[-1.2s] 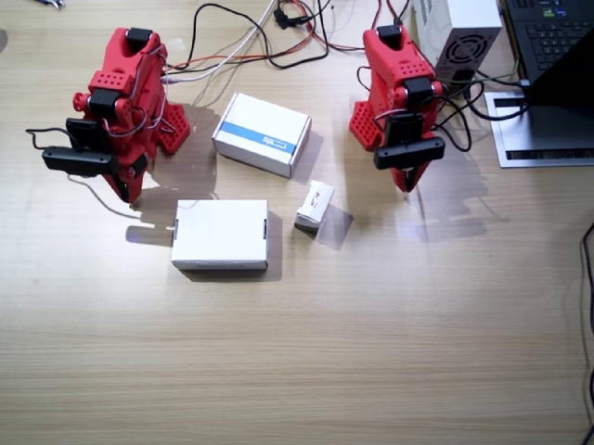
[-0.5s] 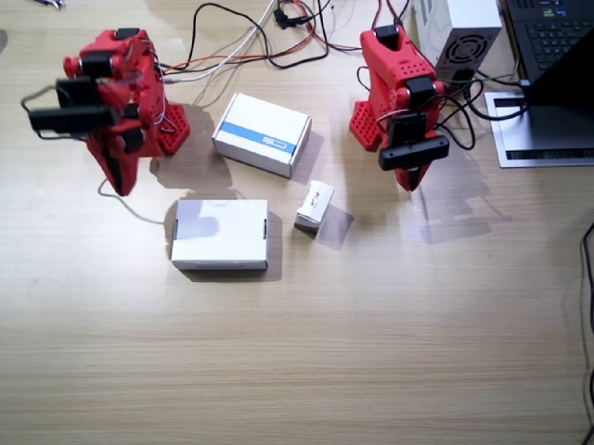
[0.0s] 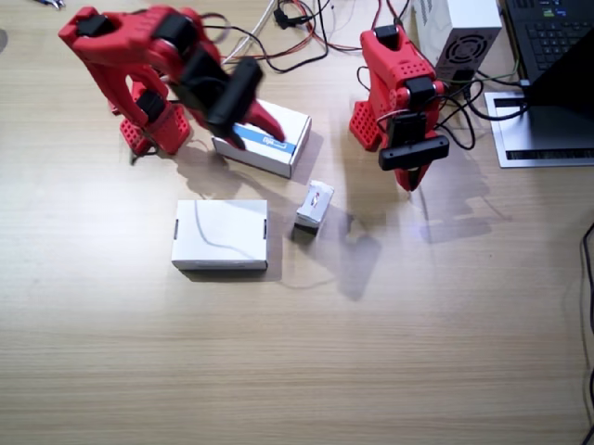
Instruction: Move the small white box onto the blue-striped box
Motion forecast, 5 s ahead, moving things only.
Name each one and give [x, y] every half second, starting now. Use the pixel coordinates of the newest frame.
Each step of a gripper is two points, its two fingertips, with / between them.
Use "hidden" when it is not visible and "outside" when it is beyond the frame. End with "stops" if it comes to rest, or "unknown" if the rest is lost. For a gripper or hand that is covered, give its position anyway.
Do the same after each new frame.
small white box: [314, 207] [314, 207] [314, 207] [313, 207] [307, 201] [294, 190] [271, 194] [245, 203] [229, 209] stops
robot's left gripper: [410, 198]/[410, 198] [410, 198]/[410, 198] [410, 198]/[410, 198] [410, 198]/[410, 198] [410, 198]/[410, 198] [410, 198]/[410, 198] [410, 198]/[410, 198] [410, 198]/[410, 198] [415, 196]/[416, 196] [310, 164]/[341, 169] [239, 212]/[277, 216]
robot's right gripper: [251, 150]/[285, 144] [293, 201]/[337, 200] [287, 204]/[329, 206] [290, 208]/[310, 211] [293, 201]/[312, 203] [297, 185]/[317, 185] [218, 210]/[236, 217] [213, 207]/[241, 218] [159, 210]/[181, 224] [105, 187]/[105, 187] [113, 195]/[113, 195]

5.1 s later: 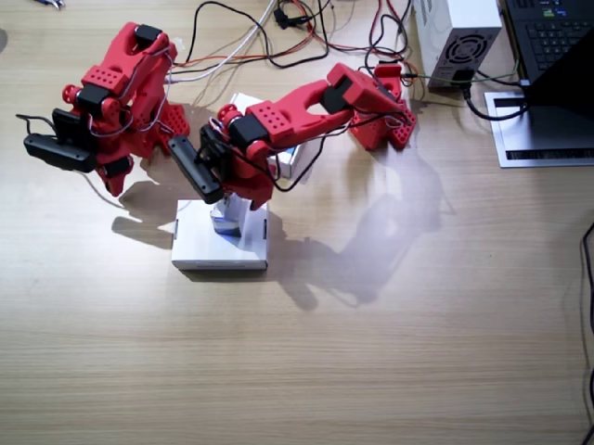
small white box: [229, 209] [231, 207] [240, 163] [256, 108] [260, 100] [260, 105] stops
robot's left gripper: [235, 217]/[273, 221] [232, 222]/[256, 227] [239, 181]/[259, 188] [253, 100]/[269, 109] [251, 121]/[274, 132] [242, 109]/[265, 122] [408, 190]/[408, 190] [408, 200]/[408, 200] [412, 200]/[412, 199] stops
robot's right gripper: [113, 195]/[113, 195] [113, 196]/[113, 196] [112, 197]/[113, 198] [112, 198]/[113, 200] [112, 198]/[113, 200] [112, 198]/[113, 199] [117, 199]/[117, 199] [128, 202]/[128, 202] [140, 203]/[140, 203] stops

